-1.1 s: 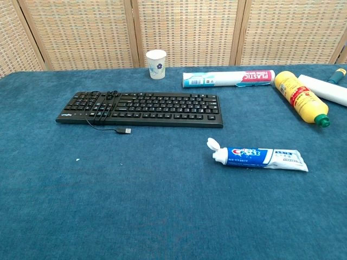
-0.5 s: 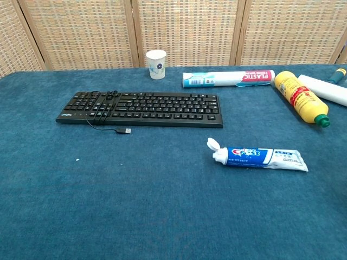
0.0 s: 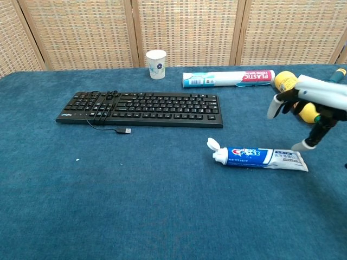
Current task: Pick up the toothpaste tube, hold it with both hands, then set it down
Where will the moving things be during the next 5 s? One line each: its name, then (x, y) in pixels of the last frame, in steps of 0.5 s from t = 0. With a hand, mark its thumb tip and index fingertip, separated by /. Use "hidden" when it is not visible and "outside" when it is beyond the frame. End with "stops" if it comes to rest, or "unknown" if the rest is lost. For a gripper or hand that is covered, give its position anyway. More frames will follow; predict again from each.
blue and white toothpaste tube: (259, 158) (259, 158) (259, 158) (256, 153) (244, 136) (211, 110) (170, 98) (163, 102) (156, 101) (153, 96) (154, 88)
left robot hand: outside outside outside outside outside outside (62, 0)/(75, 0) (127, 2)/(130, 10) (151, 11)/(149, 20) (148, 14)/(147, 24) (136, 13)/(139, 27)
right robot hand: (292, 148)/(270, 117) (267, 164)/(249, 138) (265, 168)/(249, 145) (261, 162)/(249, 144) (248, 144)/(239, 127) (216, 117)/(208, 100) (175, 105)/(168, 88) (167, 109)/(160, 92) (160, 107)/(153, 89) (157, 102)/(151, 84) (158, 95)/(152, 77)

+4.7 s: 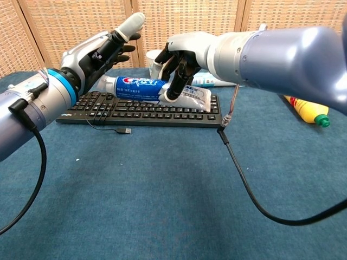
blue and white toothpaste tube: (155, 92) (153, 86) (156, 82) (161, 81) (169, 79) (173, 76) (173, 75) (176, 77) (181, 75) (208, 95) (222, 122)
left robot hand: (142, 15)/(143, 26) (132, 11)/(136, 27) (126, 5)/(135, 28) (125, 3)/(136, 29) (127, 0)/(139, 29) (130, 0)/(143, 29) (131, 0)/(143, 27) (134, 0)/(145, 27) (128, 0)/(142, 27) (81, 6)/(83, 10) (38, 23)/(33, 2)
right robot hand: (159, 98)/(153, 81) (158, 93)/(152, 75) (160, 88)/(152, 70) (158, 86)/(150, 68) (155, 83)/(147, 66) (154, 80)/(145, 64) (153, 79)/(145, 62) (156, 80)/(147, 63) (162, 78)/(153, 60) (189, 99)/(180, 83) (210, 127)/(197, 106)

